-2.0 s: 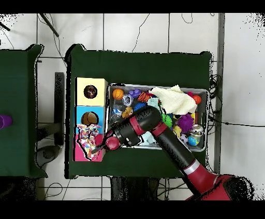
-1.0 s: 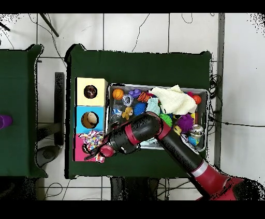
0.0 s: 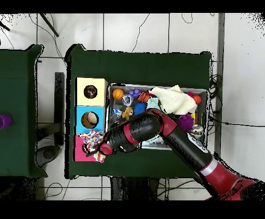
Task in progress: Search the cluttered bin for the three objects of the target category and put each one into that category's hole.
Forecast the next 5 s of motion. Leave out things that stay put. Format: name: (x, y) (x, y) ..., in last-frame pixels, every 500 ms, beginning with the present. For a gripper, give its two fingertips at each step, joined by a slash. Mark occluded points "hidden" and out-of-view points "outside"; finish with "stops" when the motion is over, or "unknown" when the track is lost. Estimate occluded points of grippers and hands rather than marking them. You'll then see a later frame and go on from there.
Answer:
gripper: (89, 153)/(93, 147) (95, 148)/(99, 141) (94, 144)/(98, 136) (81, 154)/(83, 147) (51, 180)/(43, 173) (6, 211)/outside (1, 208)/outside (20, 163)/(25, 152) (43, 136)/(49, 126) (63, 114)/(69, 106) (67, 97)/(75, 90)

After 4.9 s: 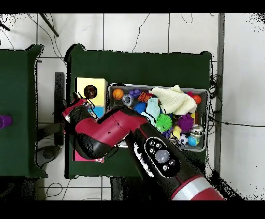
gripper: (66, 99)/(74, 93) (83, 87)/(92, 82) (117, 82)/(127, 77) (131, 90)/(142, 86) (118, 104)/(128, 101) (103, 115)/(112, 111) (95, 122)/(104, 118) (88, 123)/(97, 119) (89, 124)/(98, 120) (97, 127)/(105, 123) (100, 128)/(108, 124)

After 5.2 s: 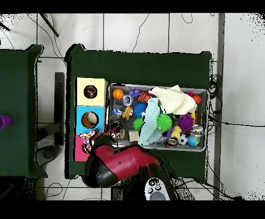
gripper: (100, 128)/(108, 124) (100, 127)/(109, 124) (99, 127)/(108, 125) (100, 138)/(103, 137) (101, 141)/(101, 141) (100, 141)/(100, 141) (95, 143)/(104, 141) (93, 144)/(102, 142) (89, 151)/(98, 148) (89, 150)/(98, 148) (97, 148)/(98, 148)

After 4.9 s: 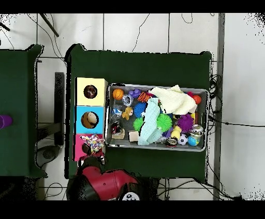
multicolored polka-dot cloth: (93, 145) (95, 144) (95, 144) (98, 129) (96, 110) (93, 100) (88, 95) (84, 95) (84, 93) (87, 93) (88, 91)
gripper: (95, 149)/(98, 148) (98, 148)/(98, 148) (98, 147)/(98, 147) (99, 137)/(99, 137) (97, 120)/(97, 120) (92, 108)/(92, 108) (90, 107)/(90, 107) (86, 105)/(86, 105) (86, 102)/(86, 102) (88, 103)/(88, 103) (91, 101)/(91, 101)

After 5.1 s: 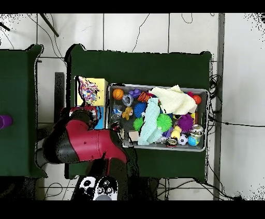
multicolored polka-dot cloth: (88, 91) (88, 83) (87, 74) (100, 74) (104, 73) (106, 73) (106, 73) (104, 75) (97, 80) (85, 88) (83, 87)
gripper: (91, 100)/(91, 100) (91, 91)/(91, 91) (90, 82)/(90, 82) (102, 81)/(102, 81) (106, 79)/(106, 79) (107, 81)/(107, 81) (106, 80)/(106, 80) (105, 80)/(105, 80) (94, 88)/(94, 88) (83, 97)/(83, 97) (83, 97)/(83, 97)

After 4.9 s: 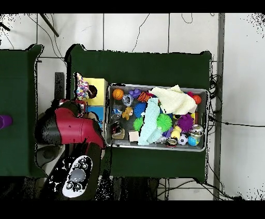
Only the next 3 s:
multicolored polka-dot cloth: (82, 87) (87, 84) (90, 79) (93, 82) (92, 88) (90, 90) hidden
gripper: (82, 97)/(82, 97) (87, 92)/(87, 92) (91, 87)/(91, 87) (95, 88)/(95, 88) (97, 91)/(97, 91) (95, 95)/(95, 95) (95, 97)/(95, 97)

